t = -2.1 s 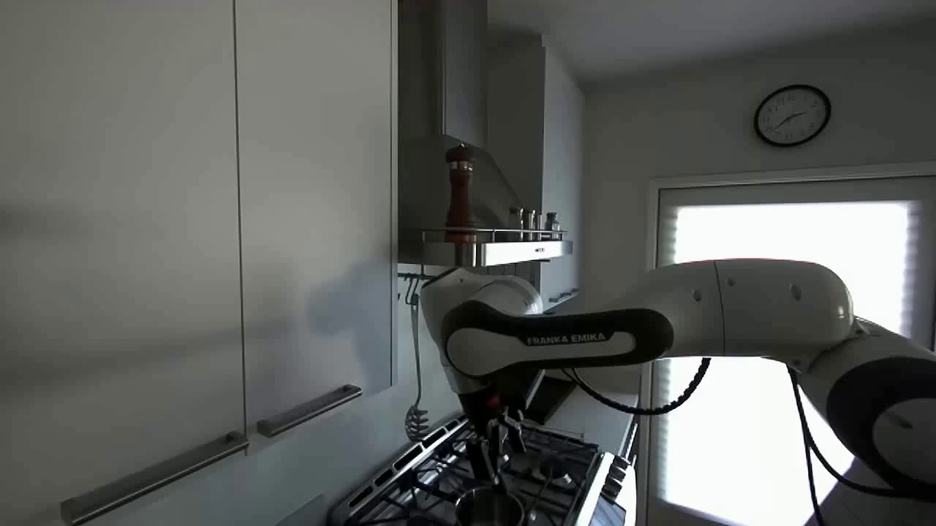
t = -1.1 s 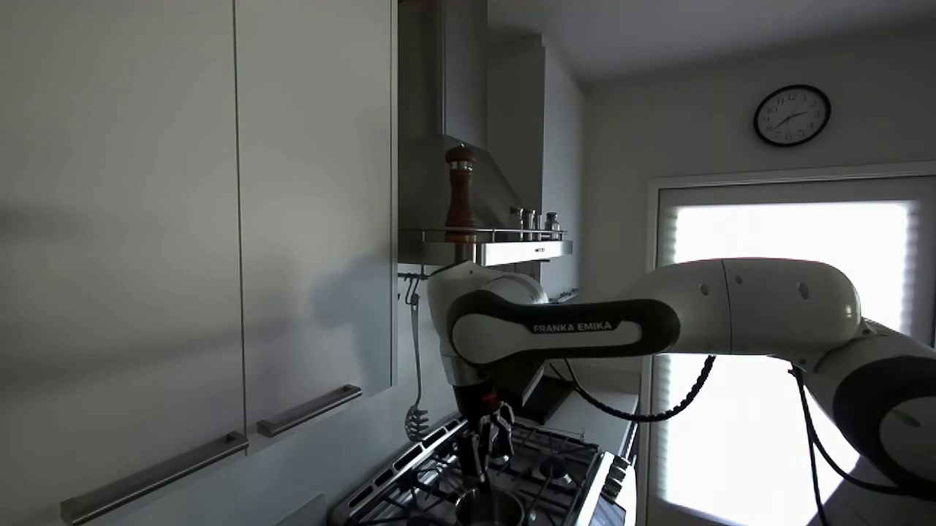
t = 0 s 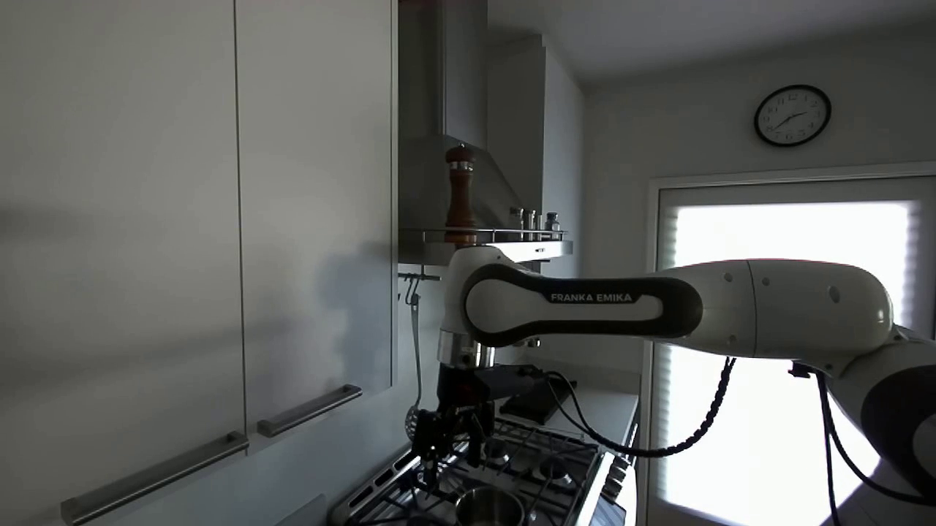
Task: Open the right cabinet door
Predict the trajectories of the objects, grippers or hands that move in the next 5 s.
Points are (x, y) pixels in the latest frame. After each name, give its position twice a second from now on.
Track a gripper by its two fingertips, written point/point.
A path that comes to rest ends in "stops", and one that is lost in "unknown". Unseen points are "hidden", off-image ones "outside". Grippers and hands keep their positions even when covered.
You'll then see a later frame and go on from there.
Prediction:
white cabinet door with metal handle: (317, 207) (317, 207) (317, 207) (317, 207) (317, 207) (317, 207) (317, 207) (318, 208) (320, 209) (329, 212) (340, 215)
gripper: (472, 464)/(432, 481) (443, 451)/(391, 448) (388, 439)/(337, 419) (385, 437)/(335, 414) (369, 436)/(323, 405) (349, 437)/(307, 402) (344, 443)/(304, 407) (347, 446)/(307, 412) (362, 444)/(318, 414) (379, 440)/(332, 420) (396, 442)/(349, 422)

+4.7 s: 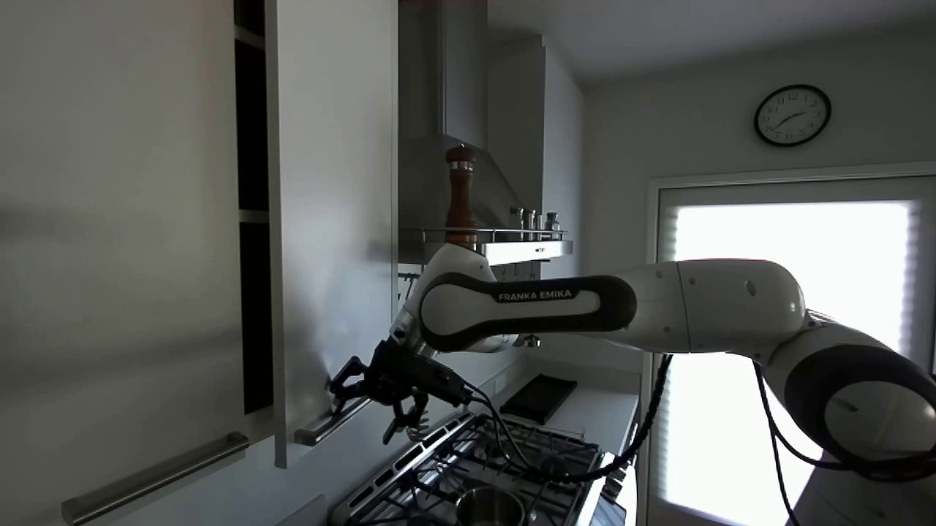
white cabinet door with metal handle: (332, 213) (345, 216) (360, 220) (371, 224) (368, 223) (350, 217) (332, 212) (317, 207) stops
gripper: (384, 439)/(337, 420) (401, 446)/(354, 424) (413, 452)/(369, 425) (421, 456)/(381, 424) (424, 436)/(389, 402) (432, 426)/(398, 393) (433, 422)/(399, 389) (401, 428)/(363, 393) (359, 429)/(320, 392) (339, 434)/(301, 398) (341, 449)/(300, 416)

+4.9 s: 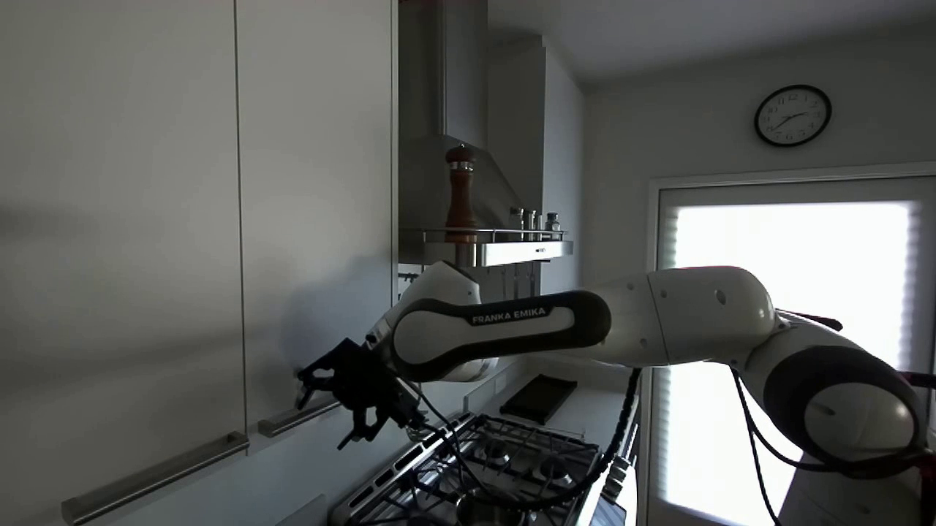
white cabinet door with metal handle: (317, 207) (321, 209) (324, 211) (332, 214) (355, 219) (381, 223) (406, 221) stops
gripper: (339, 443)/(299, 409) (348, 445)/(305, 414) (377, 439)/(332, 413) (388, 436)/(341, 416) (411, 435)/(364, 419) (441, 433)/(395, 420) (462, 429)/(419, 419) (462, 428)/(421, 418) (459, 431)/(420, 418) (458, 431)/(419, 416) (454, 420)/(417, 400)

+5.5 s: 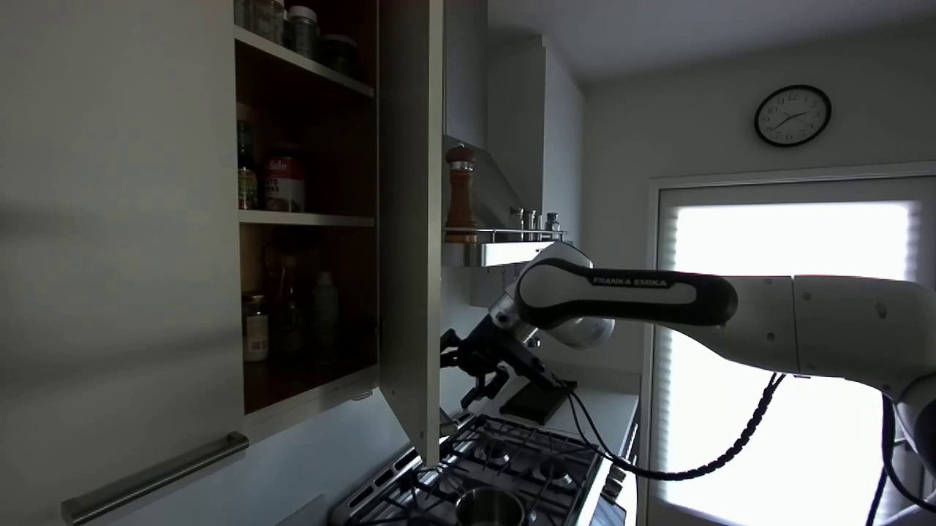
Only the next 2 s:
gripper: (461, 405)/(425, 383) (485, 393)/(450, 378) (491, 385)/(457, 371) (501, 377)/(470, 372) (528, 369)/(509, 376)

